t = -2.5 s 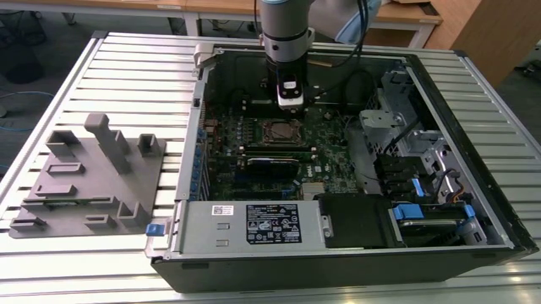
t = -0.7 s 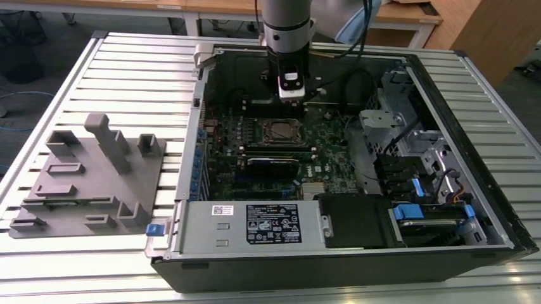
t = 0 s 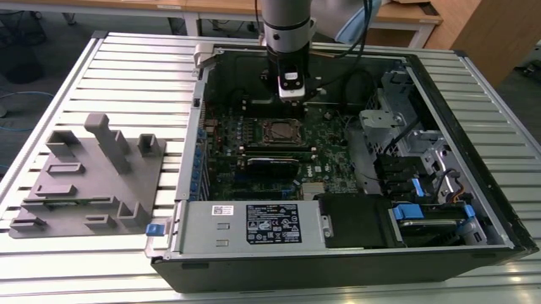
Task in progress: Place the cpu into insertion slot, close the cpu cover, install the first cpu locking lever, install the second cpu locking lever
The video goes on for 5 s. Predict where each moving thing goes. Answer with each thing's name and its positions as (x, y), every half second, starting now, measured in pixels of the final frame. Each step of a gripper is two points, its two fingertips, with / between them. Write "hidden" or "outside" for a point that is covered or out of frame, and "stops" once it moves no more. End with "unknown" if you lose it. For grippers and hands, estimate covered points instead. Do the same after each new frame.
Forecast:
gripper: (290, 115)/(290, 115) (286, 119)/(286, 119) (284, 121)/(284, 121) (284, 121)/(284, 121) (283, 121)/(283, 121) (283, 121)/(282, 121) (282, 121)/(282, 121) (282, 121)/(282, 121) (282, 121)/(282, 121) (283, 122)/(282, 122) (283, 127)/(283, 127)

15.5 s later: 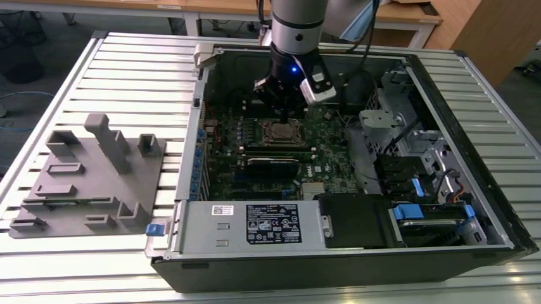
gripper: (284, 126)/(283, 126) (284, 126)/(283, 126) (284, 125)/(284, 125) (284, 124)/(284, 124) (284, 124)/(284, 124) (284, 125)/(284, 125) (284, 128)/(284, 128) (285, 134)/(285, 134) (286, 138)/(285, 138) stops

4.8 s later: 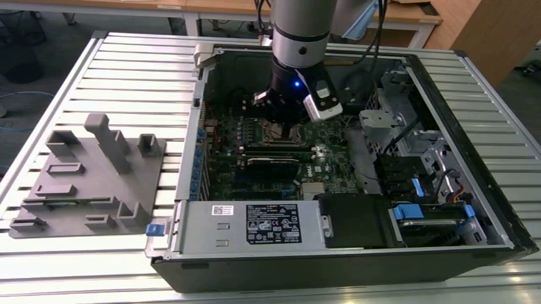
gripper: (285, 140)/(285, 140) (281, 140)/(281, 140) (280, 138)/(279, 138) (279, 138)/(279, 138) (279, 141)/(278, 141) (277, 142)/(277, 142) (275, 143)/(274, 143) (274, 144)/(274, 144) (272, 145)/(272, 145) stops

